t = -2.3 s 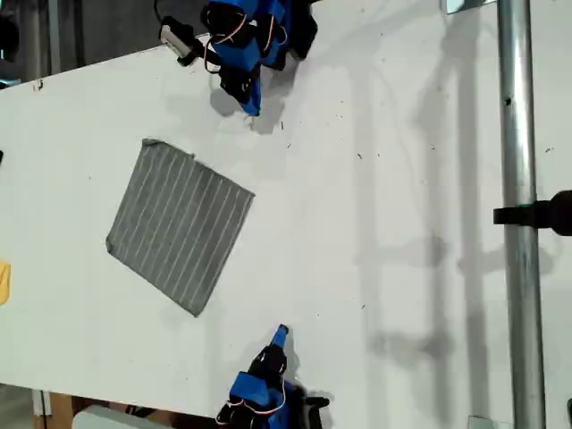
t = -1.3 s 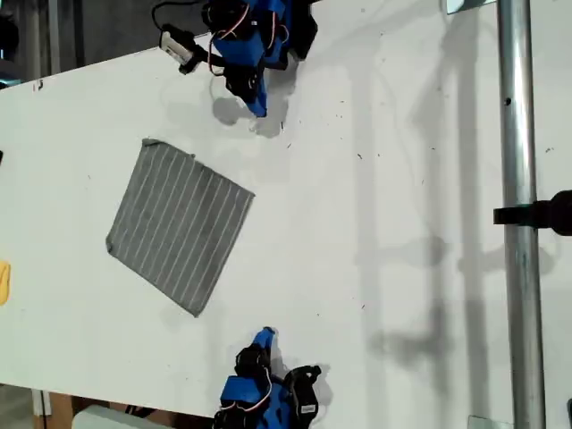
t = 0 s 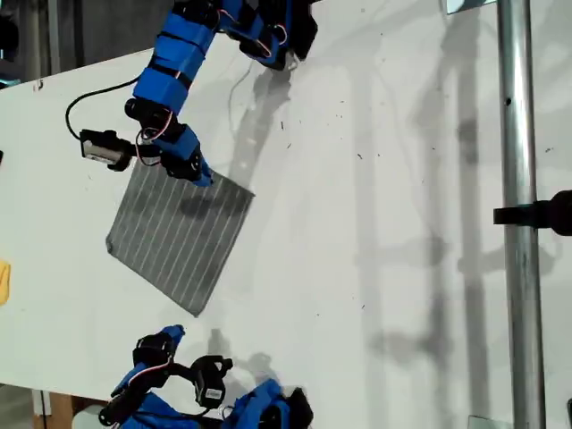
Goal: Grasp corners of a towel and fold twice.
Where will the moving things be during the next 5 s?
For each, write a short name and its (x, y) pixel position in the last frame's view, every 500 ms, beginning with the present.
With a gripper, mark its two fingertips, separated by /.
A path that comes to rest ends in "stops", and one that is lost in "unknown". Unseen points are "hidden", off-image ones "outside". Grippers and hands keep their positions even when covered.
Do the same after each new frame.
gray striped towel: (177, 223) (177, 223) (177, 223) (177, 223) (176, 223) (176, 223) (176, 223) (176, 224) (174, 229) (204, 233) (236, 238)
robot's left gripper: (179, 321)/(179, 321) (169, 322)/(168, 327) (171, 321)/(171, 326) (173, 320)/(173, 326) (171, 321)/(171, 327) (175, 312)/(171, 334) (188, 303)/(180, 330) (199, 300)/(194, 323) (198, 299)/(198, 300) (219, 297)/(219, 297) (292, 300)/(292, 301)
robot's right gripper: (202, 174)/(202, 178) (196, 177)/(201, 201) (216, 181)/(224, 204) (229, 187)/(236, 206) (227, 189)/(227, 189) (229, 191)/(229, 191) (231, 191)/(231, 192) (233, 191)/(233, 191) (234, 191)/(234, 192) (247, 183)/(247, 184) (292, 171)/(292, 171)

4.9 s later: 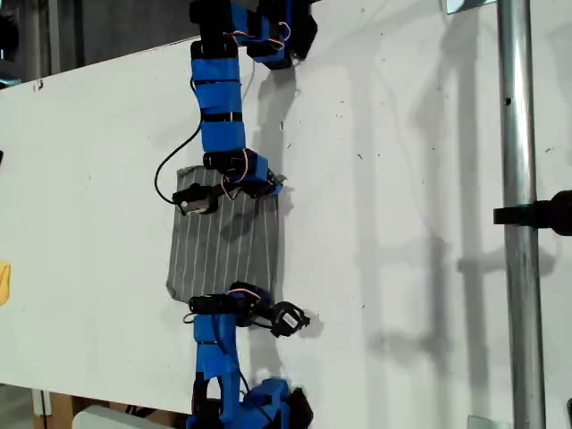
gray striped towel: (225, 237) (267, 242) (250, 240) (223, 239) (223, 239) (223, 241) (223, 243) (220, 251) (219, 256) stops
robot's left gripper: (268, 302)/(268, 302) (320, 305)/(320, 305) (254, 300)/(254, 301) (196, 290)/(196, 291) (202, 292)/(201, 293) (234, 296)/(234, 297) (225, 298)/(224, 299) (219, 301)/(219, 302) (208, 311)/(205, 329) (205, 332)/(204, 355) (277, 330)/(277, 340)
robot's right gripper: (274, 173)/(274, 173) (313, 171)/(313, 171) (248, 176)/(248, 177) (188, 174)/(188, 174) (208, 174)/(208, 174) (235, 173)/(235, 173) (239, 170)/(239, 170) (238, 155)/(239, 156) (234, 143)/(236, 156) (233, 125)/(234, 141) (270, 97)/(266, 116)

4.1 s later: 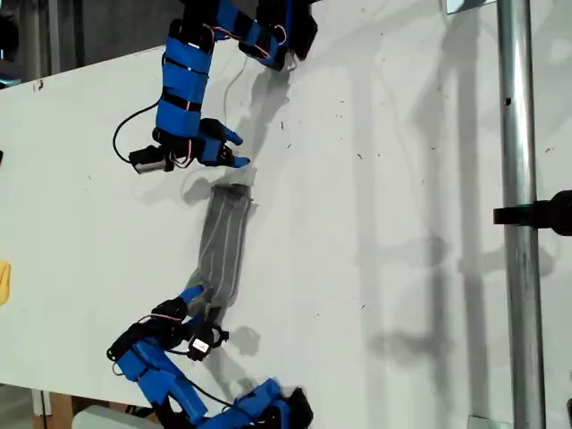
gray striped towel: (219, 256) (219, 256) (219, 256) (219, 256) (219, 256) (219, 256) (219, 256) (218, 258) (219, 248) (237, 194) (250, 167)
robot's left gripper: (202, 311)/(198, 333) (219, 333)/(219, 355) (290, 329)/(289, 336) (296, 329)/(295, 335) (295, 329)/(295, 335) (295, 329)/(295, 335) (299, 331)/(299, 336) (301, 332)/(300, 337) stops
robot's right gripper: (233, 140)/(236, 154) (238, 119)/(239, 137) (278, 92)/(274, 112) (253, 121)/(250, 146) (216, 152)/(216, 171) (227, 155)/(223, 186) (235, 164)/(228, 201) (226, 181)/(217, 214) (218, 185)/(216, 193) (238, 118)/(238, 120) (228, 143)/(228, 144)

